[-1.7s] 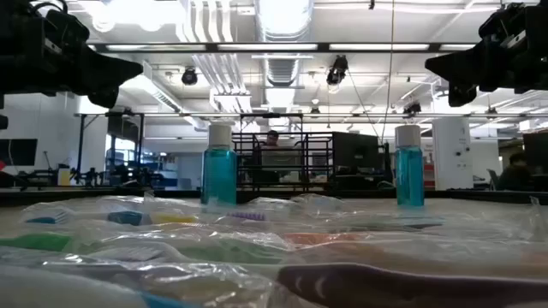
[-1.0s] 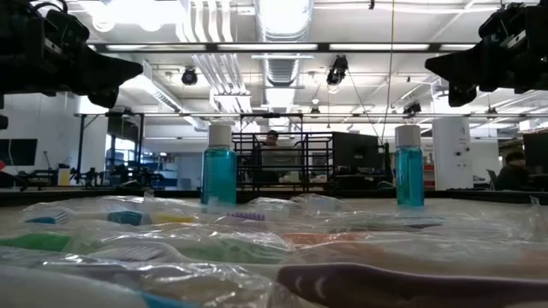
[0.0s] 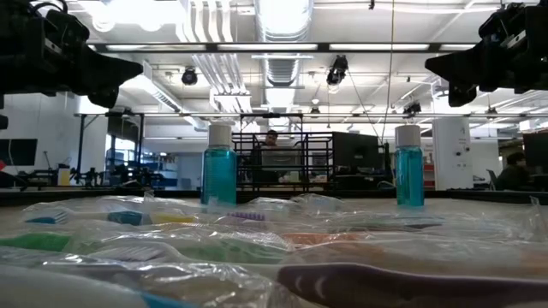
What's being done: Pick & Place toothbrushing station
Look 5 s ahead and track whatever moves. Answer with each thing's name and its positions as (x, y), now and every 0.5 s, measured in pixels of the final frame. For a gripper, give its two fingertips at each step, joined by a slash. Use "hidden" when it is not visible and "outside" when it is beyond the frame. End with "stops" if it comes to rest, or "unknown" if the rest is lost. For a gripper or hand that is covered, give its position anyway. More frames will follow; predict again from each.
robot's right gripper: (426, 64)/(426, 64) (426, 64)/(426, 64) (426, 63)/(426, 63) (425, 67)/(425, 67) (425, 71)/(425, 71) (424, 36)/(424, 36) (385, 48)/(385, 48) (384, 71)/(380, 80) (387, 85)/(379, 98) (399, 97)/(389, 110) (413, 109)/(403, 121)

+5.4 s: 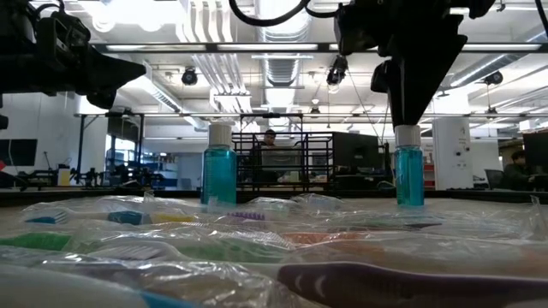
blue mouthwash bottle: (409, 166) (409, 166) (410, 166) (396, 150) (361, 110) (324, 76) (286, 77) (277, 107) (274, 112) (274, 121) (272, 150)
robot's left gripper: (142, 76)/(141, 75) (142, 77)/(141, 76) (142, 77)/(141, 76) (142, 76)/(141, 75) (142, 77)/(141, 76) (142, 78)/(141, 77) (142, 82)/(141, 81) (142, 89)/(141, 88) (142, 90)/(141, 90) stops
robot's right gripper: (409, 124)/(399, 135) (409, 127)/(399, 137) (412, 140)/(402, 148) (408, 140)/(402, 144) (381, 95)/(376, 98) (328, 56)/(325, 57) (287, 53)/(281, 53) (286, 89)/(277, 89) (282, 85)/(272, 85) (281, 100)/(271, 99) (277, 128)/(267, 128)

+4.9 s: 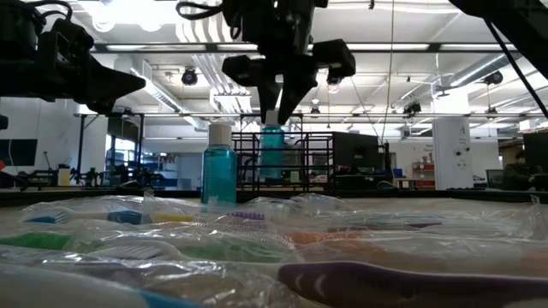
blue mouthwash bottle: (271, 145) (274, 167) stops
robot's left gripper: (142, 93)/(142, 92) (142, 94)/(142, 93) (142, 94)/(142, 93) (142, 94)/(142, 93) (143, 94)/(142, 93) (143, 93)/(142, 93) (143, 88)/(142, 88) (145, 80)/(145, 79) (145, 82)/(145, 82) (151, 68)/(151, 68) (172, 67)/(172, 67)
robot's right gripper: (277, 123)/(267, 123) (279, 142)/(268, 143) (275, 142)/(262, 142) (276, 141)/(260, 142) (281, 109)/(264, 111) outside outside outside (435, 5)/(435, 5) (423, 34)/(423, 34) (428, 11)/(428, 11)

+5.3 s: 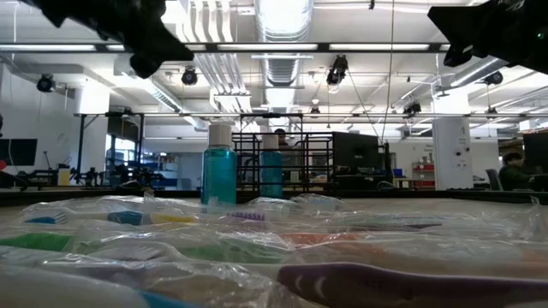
blue mouthwash bottle: (219, 167) (219, 167) (219, 167) (219, 167) (219, 167) (219, 167) (223, 153) (202, 110) (166, 63) (151, 55) (167, 47)
robot's left gripper: (193, 54)/(192, 54) (217, 67)/(215, 64) (245, 93)/(229, 81) (238, 131)/(215, 120) (240, 151)/(219, 146) (239, 153)/(221, 149) (239, 150)/(229, 148) (216, 64)/(207, 58) (151, 46)/(146, 39) (135, 62)/(130, 55) (154, 50)/(151, 44)

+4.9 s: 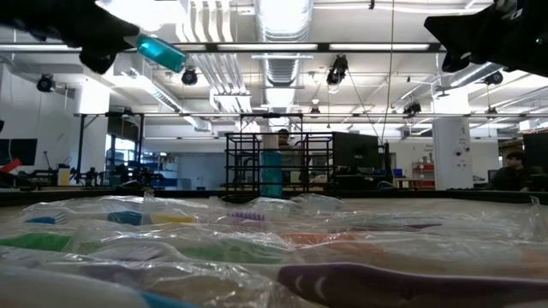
blue mouthwash bottle: (157, 51) (217, 52) (274, 82) (290, 99) (289, 104) (288, 108) (288, 110) (288, 117) (289, 140) (292, 160) (294, 166)
robot's left gripper: (146, 51)/(142, 45) (212, 34)/(210, 30) (281, 48)/(280, 45) (290, 78)/(289, 77) (290, 88)/(289, 86) (288, 90)/(287, 88) (288, 84)/(286, 81) (288, 94)/(287, 92) (292, 119)/(291, 117) (298, 142)/(296, 142) (298, 150)/(296, 150)

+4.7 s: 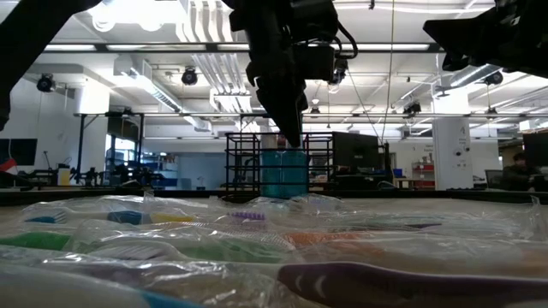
robot's left gripper: (298, 148)/(296, 148) (298, 148)/(295, 147) (299, 143)/(294, 141) (296, 141)/(293, 139) (300, 132)/(295, 128) (283, 100)/(277, 91) (240, 95)/(240, 95) (227, 135)/(227, 135) (233, 164)/(233, 164) stops
robot's right gripper: (424, 25)/(424, 25) (424, 25)/(424, 25) (423, 25)/(423, 25) (423, 25)/(423, 25) (423, 25)/(423, 25) (423, 25)/(423, 25) (419, 33)/(419, 33) (375, 51)/(375, 51) (319, 85)/(319, 85) (322, 137)/(322, 137) (319, 150)/(319, 150)

